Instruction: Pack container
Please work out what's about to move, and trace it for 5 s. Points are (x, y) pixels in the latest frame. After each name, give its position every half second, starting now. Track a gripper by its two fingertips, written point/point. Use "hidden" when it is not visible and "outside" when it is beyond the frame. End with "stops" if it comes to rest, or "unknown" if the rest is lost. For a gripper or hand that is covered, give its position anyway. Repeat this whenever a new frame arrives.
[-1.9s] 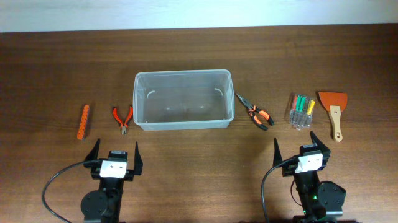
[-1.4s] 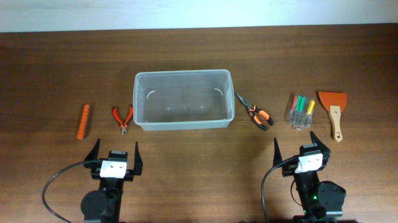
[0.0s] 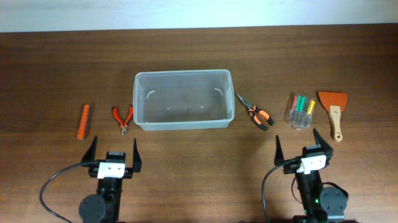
robot's left gripper: (98, 137)/(134, 140) (93, 135)/(131, 137) (94, 139)/(131, 142) (98, 138)/(134, 143) (99, 128)/(134, 134) (106, 121)/(138, 128) (109, 125)/(140, 132) stops
robot's right gripper: (278, 136)/(313, 130) (282, 133)/(319, 127) (277, 138)/(309, 134) (276, 140)/(306, 139) (285, 110)/(318, 112) (289, 113)/(324, 114) (308, 120)/(341, 126) (337, 115)/(369, 127) (323, 123)/(351, 130) (328, 113)/(357, 117) (326, 115)/(354, 118)

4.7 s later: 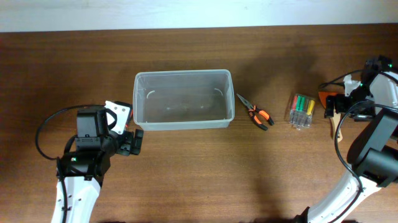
orange scraper with wooden handle: (333, 114) (333, 114) (333, 114) (333, 114) (333, 114) (333, 114) (333, 114) (332, 110) (330, 108) (326, 107) (324, 99)
robot's right gripper: (326, 117)/(354, 120) (323, 118)/(350, 122) (329, 103)/(357, 108) (327, 107)/(354, 113) (321, 114)/(345, 121) (325, 116)/(349, 121) (326, 115)/(343, 118) (327, 111)/(341, 114) (320, 109)/(331, 111) (320, 109)/(328, 110) (321, 108)/(328, 109)

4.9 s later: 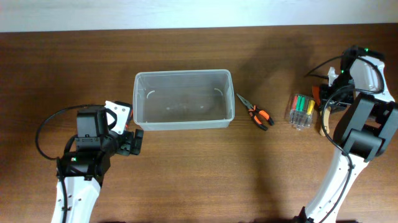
orange scraper with wooden handle: (325, 108) (320, 63) (234, 59) (204, 72) (202, 86) (199, 93) stops
robot's left gripper: (109, 125)/(140, 132) (109, 126)/(140, 133) (109, 126)/(140, 133) (109, 126)/(140, 133) (109, 126)/(140, 133) (109, 126)/(140, 133) (109, 126)/(140, 133) (108, 119)/(139, 126) (73, 127)/(106, 120) (49, 163)/(74, 144) (53, 166)/(78, 146)
robot's right gripper: (320, 110)/(327, 111) (325, 66)/(332, 67) (223, 59)/(228, 56) (202, 75)/(206, 70) (203, 93)/(205, 88) (198, 89)/(199, 83) (204, 93)/(208, 72) (260, 42)/(291, 25) (336, 71)/(364, 83) (317, 90)/(344, 102) (295, 99)/(322, 107)

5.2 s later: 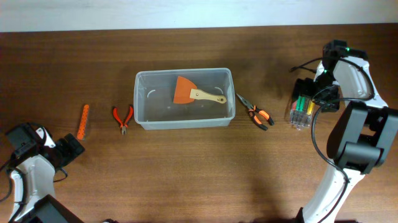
clear case of coloured screwdrivers: (301, 111) (300, 113) (299, 113) (300, 106) (284, 74) (211, 75) (201, 102) (197, 113) stops
robot's right gripper: (294, 101)/(320, 110) (285, 106)/(310, 114) (290, 108)/(306, 113) (293, 109)/(308, 114) (273, 56)/(290, 56) (194, 82)/(204, 70) (191, 109)/(198, 87) (226, 67)/(252, 47) (279, 86)/(303, 79) (272, 111)/(289, 98) (264, 121)/(279, 107)

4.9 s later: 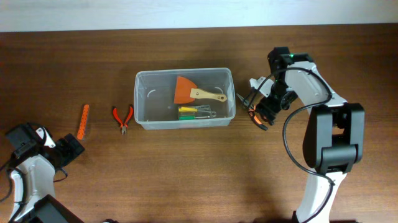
orange and black needle-nose pliers: (256, 112) (256, 112) (256, 112) (257, 112) (274, 81) (226, 55) (194, 87) (174, 108) stops
robot's left gripper: (53, 166)/(78, 146) (54, 166)/(78, 146) (54, 166)/(78, 146) (53, 166)/(78, 146) (54, 166)/(78, 146) (54, 166)/(78, 146) (54, 166)/(78, 146) (54, 166)/(78, 146) (54, 166)/(78, 146) (66, 151)/(87, 133) (67, 124)/(95, 111)
robot's right gripper: (265, 121)/(280, 106) (263, 120)/(276, 108) (261, 116)/(267, 111) (264, 116)/(265, 116) (280, 88)/(280, 88) (233, 55)/(233, 55) (180, 89)/(180, 89) (183, 102)/(185, 84) (242, 41)/(271, 25) (312, 48)/(342, 55) (326, 57)/(356, 69)

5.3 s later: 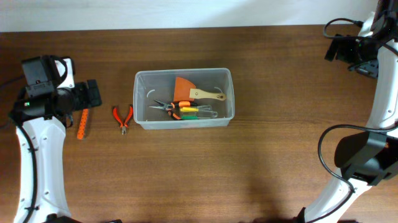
orange bit holder strip: (83, 121) (83, 121) (83, 121) (83, 122) (83, 123) (129, 86) (170, 65) (181, 98) stops
robot's left gripper: (61, 98)/(95, 91) (60, 120)/(88, 118) (72, 125)/(96, 124) (82, 124)/(90, 123) (85, 125)/(87, 124) (84, 51)/(87, 52) (183, 67)/(184, 70) (178, 78)/(186, 103) (99, 57)/(132, 75) (86, 105)/(115, 101) (101, 121)/(121, 113)

